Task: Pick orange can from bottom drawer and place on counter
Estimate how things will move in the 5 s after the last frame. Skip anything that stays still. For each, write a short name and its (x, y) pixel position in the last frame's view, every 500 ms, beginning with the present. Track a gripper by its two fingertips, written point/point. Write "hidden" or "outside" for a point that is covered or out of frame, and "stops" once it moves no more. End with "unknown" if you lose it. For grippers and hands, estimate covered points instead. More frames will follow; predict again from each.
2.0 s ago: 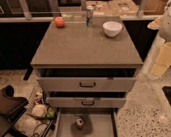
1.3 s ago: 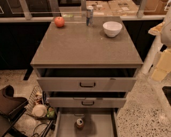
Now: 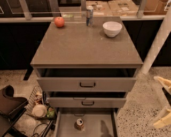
robot gripper: (154, 78)/(153, 126) (154, 84)/(151, 135) (150, 83)/(146, 132) (140, 86)/(136, 129) (134, 93)/(130, 132) (133, 98)/(128, 134) (131, 102)/(126, 136) (129, 105)/(123, 136) (127, 109)/(120, 136) (122, 112)/(116, 136) (117, 115)/(111, 136)

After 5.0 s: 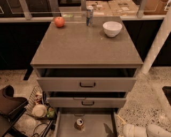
robot gripper: (117, 115)/(111, 136) (111, 113)/(108, 136) (104, 113)/(102, 136) (100, 112)/(98, 136) (95, 112)/(93, 136) (91, 112)/(89, 136) (88, 112)/(86, 136) (86, 111)/(84, 136) (84, 112)/(83, 136) (83, 112)/(82, 136) (81, 114)/(79, 133)

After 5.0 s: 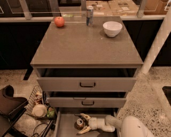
orange can: (80, 124) (80, 124) (80, 124) (80, 124) (81, 124) (82, 125) (84, 125) (88, 125) (90, 124) (91, 122) (91, 117)
robot gripper: (81, 114)/(79, 133) (79, 117)/(77, 129) (79, 118)/(77, 127) (79, 118)/(77, 128) (79, 119)/(78, 128) (80, 119)/(79, 129) (83, 119)/(81, 129) (86, 118)/(85, 129) (88, 116)/(87, 129) (89, 114)/(87, 127) (89, 109)/(87, 123)

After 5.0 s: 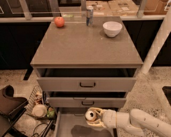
orange can: (91, 117) (91, 117) (92, 116) (94, 111) (96, 102) (100, 86) (101, 80) (103, 67) (106, 52) (111, 41) (116, 38)
robot gripper: (89, 109)/(87, 123) (89, 109)/(87, 122) (90, 106)/(87, 121) (92, 101)/(88, 117) (95, 91)/(89, 108) (99, 74)/(93, 90) (100, 68)/(94, 84) (104, 54)/(96, 69) (109, 39)/(99, 53) (115, 30)/(105, 41) (120, 27)/(110, 38)

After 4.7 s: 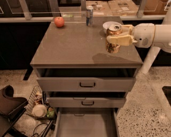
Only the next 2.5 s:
orange can: (114, 39) (118, 38) (119, 40) (120, 43) stops
robot gripper: (118, 27)/(107, 39) (121, 27)/(111, 38) (123, 30)/(114, 39) (124, 34)/(115, 43) (124, 36)/(115, 44) (123, 36)/(114, 44)

